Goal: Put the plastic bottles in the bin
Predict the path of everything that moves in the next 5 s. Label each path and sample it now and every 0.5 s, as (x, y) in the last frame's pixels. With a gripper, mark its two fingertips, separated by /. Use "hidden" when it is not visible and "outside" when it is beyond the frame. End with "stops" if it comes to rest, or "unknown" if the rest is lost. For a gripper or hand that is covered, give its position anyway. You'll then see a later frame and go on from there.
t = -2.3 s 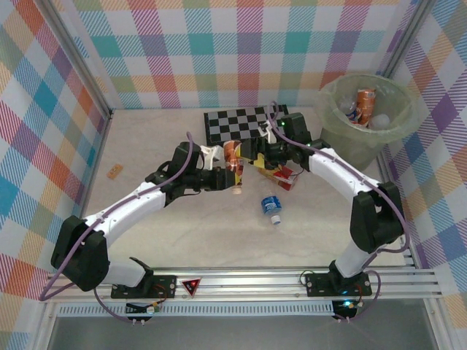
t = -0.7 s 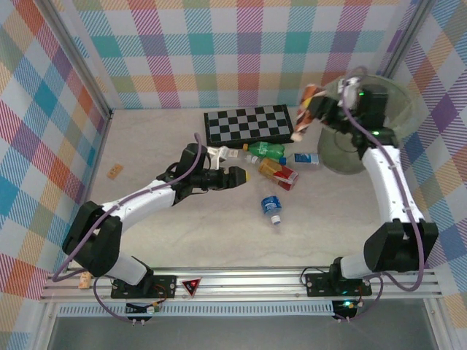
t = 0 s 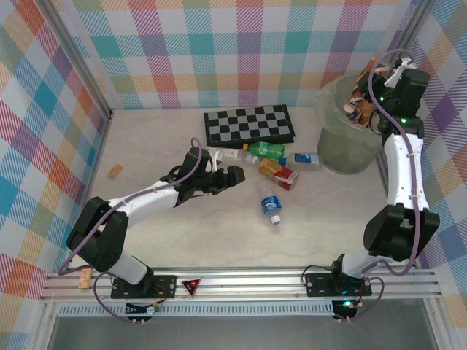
brown-labelled coffee bottle: (363, 87) (358, 93) (352, 106) (349, 109) hidden (347, 109) (347, 109) (347, 109) (347, 109) hidden hidden
blue-labelled bottle with white cap: (270, 202) (270, 202) (270, 202) (270, 202) (270, 202) (270, 202) (270, 202) (270, 201) (293, 165) (332, 110) (345, 103)
robot's left gripper: (232, 184)/(246, 177) (226, 185)/(242, 178) (222, 185)/(240, 177) (222, 186)/(240, 178) (222, 187)/(241, 180) (198, 187)/(220, 178) (190, 195)/(212, 187) (190, 195)/(211, 186) (191, 191)/(212, 183) (189, 185)/(211, 177) (190, 187)/(211, 178)
robot's right gripper: (366, 77)/(375, 82) (357, 81)/(366, 86) (347, 88)/(365, 100) (352, 80)/(373, 93) (316, 89)/(341, 97) (271, 158)/(295, 159) (258, 203)/(280, 200) (261, 204)/(277, 202) (267, 173)/(280, 172) (338, 88)/(350, 95) (360, 81)/(372, 89)

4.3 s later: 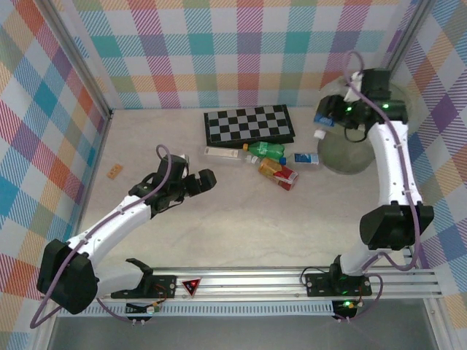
brown-labelled coffee bottle: hidden hidden (347, 111) (341, 107) (333, 102) (330, 101) stops
blue-labelled bottle with white cap: (327, 113) (340, 106) (352, 98) (349, 98) (342, 100) stops
green bin with plastic liner: (365, 120) (364, 120) (364, 120) (358, 118) (350, 116) stops
robot's left gripper: (190, 188)/(212, 179) (189, 186)/(210, 177) (190, 188)/(212, 179) (186, 191)/(208, 183) (185, 193)/(208, 185) (187, 192)/(210, 184) (187, 192)/(210, 184) (187, 192)/(210, 184) (187, 191)/(210, 184) (186, 192)/(209, 184) (181, 194)/(204, 184)
robot's right gripper: (319, 110)/(331, 116) (356, 81)/(367, 89) (355, 87)/(366, 94) (340, 96)/(355, 103) (330, 94)/(352, 104) (336, 94)/(348, 100) (330, 105)/(342, 110) (338, 86)/(352, 92) (305, 101)/(323, 103) (249, 144)/(266, 133) (227, 159)/(238, 142)

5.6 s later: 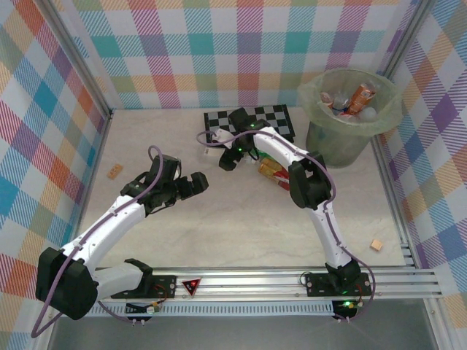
clear square bottle with white label: (228, 155) (224, 156) (225, 153) (275, 115) (321, 84) (348, 83) (348, 97) (345, 101) (345, 102) (344, 104) hidden
robot's right gripper: (223, 166)/(230, 149) (221, 163)/(226, 153) (224, 157)/(229, 149) (249, 124)/(257, 117) (322, 79)/(337, 76) (346, 84)/(360, 83) (341, 100)/(353, 98) (339, 106)/(351, 105) (333, 108)/(357, 109) (330, 97)/(356, 99) (296, 106)/(320, 101)

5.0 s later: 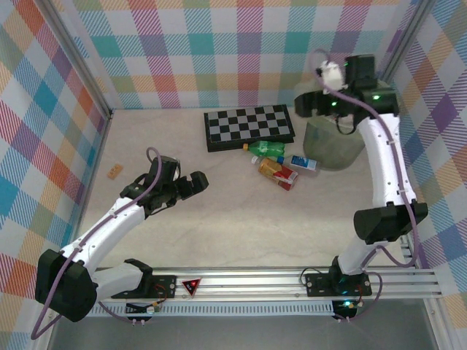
amber bottle with red label: (277, 173) (277, 173) (277, 173) (275, 172) (283, 158) (306, 123) (329, 89) (333, 90) (334, 99) (335, 105) (336, 111)
robot's right gripper: (297, 105)/(321, 100) (268, 162)/(284, 147) (272, 174)/(286, 159) (274, 184)/(285, 174) (268, 167)/(280, 160) (299, 94)/(317, 89) (330, 81)/(347, 81) (322, 99)/(346, 99) (328, 87)/(348, 87) (329, 96)/(341, 96) (328, 100)/(341, 101)

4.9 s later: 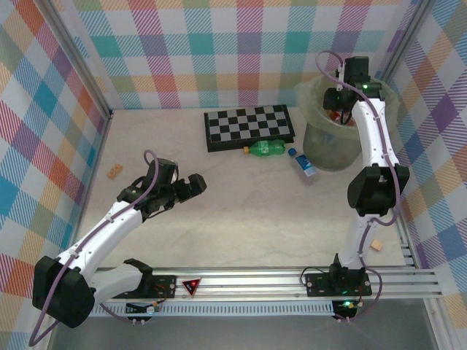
clear bottle with blue cap: (303, 166) (303, 166) (303, 166) (303, 166) (303, 166) (303, 165) (307, 150) (319, 117) (331, 85) (334, 76) (333, 83)
robot's right gripper: (328, 102)/(340, 103) (326, 92)/(347, 93) (294, 119)/(315, 113) (289, 164)/(309, 154) (291, 168)/(309, 158) (293, 172)/(308, 164) (291, 171)/(302, 166) (290, 138)/(302, 133) (341, 84)/(355, 81) (328, 83)/(343, 82) (324, 87)/(345, 88)

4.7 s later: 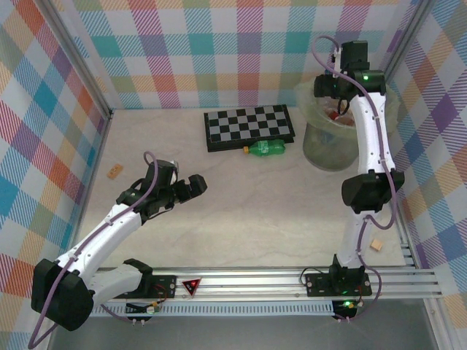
clear bottle with blue cap: (333, 79) (333, 86) (331, 94) (329, 102) (328, 107) (328, 107) hidden (328, 107) stops
robot's right gripper: (321, 88)/(343, 89) (328, 84)/(344, 84) (326, 85)/(337, 86) (328, 94)/(338, 96) (330, 81)/(345, 83) (310, 90)/(327, 91) (264, 125)/(284, 126) (262, 134)/(282, 148) (264, 141)/(278, 160) (262, 139)/(271, 152) (264, 137)/(273, 147)

